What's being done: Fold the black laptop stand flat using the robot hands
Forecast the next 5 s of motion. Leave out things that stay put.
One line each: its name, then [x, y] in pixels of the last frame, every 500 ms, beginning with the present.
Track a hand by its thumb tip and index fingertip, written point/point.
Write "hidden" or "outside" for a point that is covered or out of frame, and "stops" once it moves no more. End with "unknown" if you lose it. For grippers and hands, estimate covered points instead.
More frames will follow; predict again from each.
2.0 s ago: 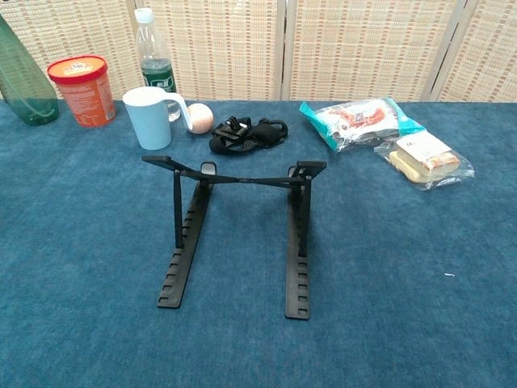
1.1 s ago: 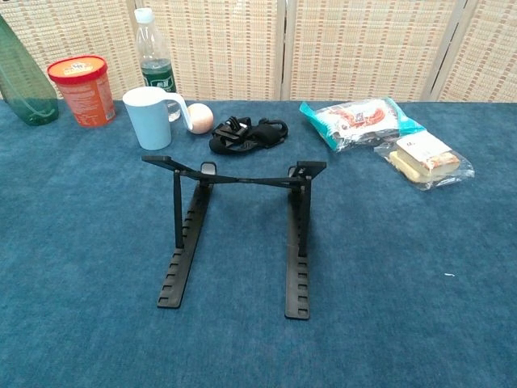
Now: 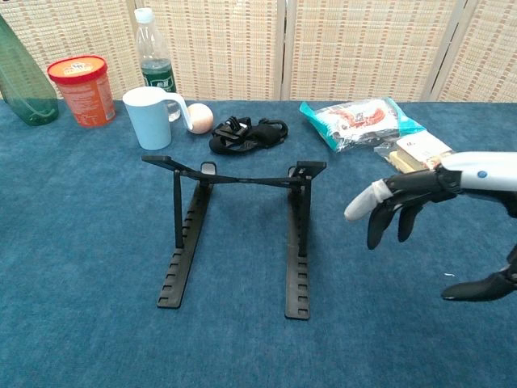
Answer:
black laptop stand: [239, 226] [239, 226] [241, 192] [243, 176] stops
right robot hand: [443, 295]/[347, 215] [351, 277]/[265, 195] [295, 193]/[240, 113] [278, 147]/[242, 74] [294, 162]/[249, 87] [321, 203]/[271, 133] [301, 201]/[262, 139] [296, 200]/[260, 141] [285, 197]/[229, 124] [212, 184]/[153, 93] [175, 199]/[128, 116]

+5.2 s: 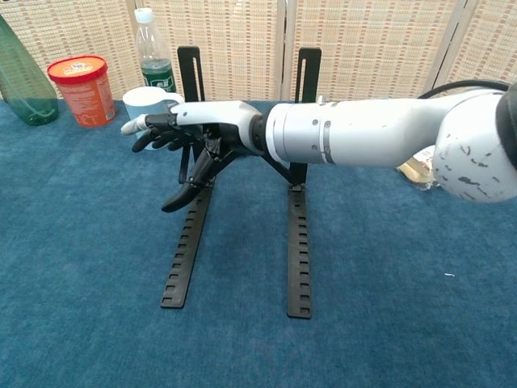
black laptop stand: [244, 176] [244, 176] [244, 176] [244, 176] [244, 176] [244, 177] [243, 192] [241, 240] stops
left robot hand: outside outside outside outside outside outside outside outside [27, 150]/[68, 95] [107, 173]/[147, 116] [146, 190]/[184, 138]
right robot hand: [163, 209]/[123, 131] [163, 200]/[139, 133] [172, 181]/[146, 105] [233, 107]/[189, 7] [326, 70]/[306, 1] [314, 83]/[293, 8] [340, 91]/[296, 21] [409, 94]/[331, 3] [405, 155]/[321, 37] [380, 213]/[288, 118] [349, 233]/[265, 158]

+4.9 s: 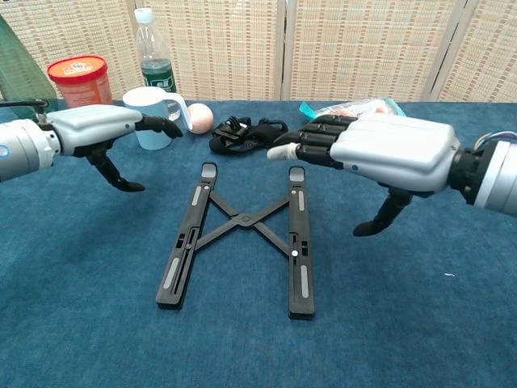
black laptop stand: [241, 242] [241, 242] [241, 242] [240, 242] [239, 242] [237, 241] [232, 238] [222, 233] [217, 238] stops
left robot hand: [143, 188]/[181, 135] [156, 197]/[192, 146] [166, 204]/[200, 154] [172, 210]/[205, 160] [176, 213]/[209, 163] [178, 214]/[211, 165] [179, 212]/[213, 166] [182, 207]/[216, 165] [174, 209]/[204, 158] [140, 182]/[167, 129] [120, 169]/[145, 116]
right robot hand: [355, 232]/[269, 154] [332, 237]/[249, 167] [311, 246]/[234, 184] [303, 253]/[227, 195] [313, 259]/[233, 198] [310, 261]/[228, 199] [293, 258]/[211, 197] [270, 249]/[188, 183] [261, 247]/[175, 178] [266, 256]/[167, 193] [263, 263]/[160, 220]

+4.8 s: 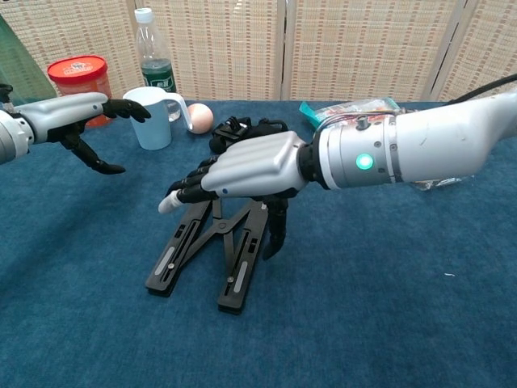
left robot hand: [124, 170]/[149, 116] [114, 168]/[138, 115] [110, 166]/[134, 113] [109, 167]/[132, 113] [109, 166]/[132, 113] [107, 166]/[130, 112] [110, 166]/[133, 112] [102, 161]/[126, 104] [43, 159]/[66, 96] outside outside
right robot hand: [265, 257]/[161, 209] [261, 272]/[159, 237] [260, 274]/[160, 243] [257, 273]/[157, 243] [248, 268]/[153, 236] [240, 264]/[156, 239] [232, 257]/[168, 241] [255, 224]/[176, 178] [409, 164]/[354, 84] outside outside

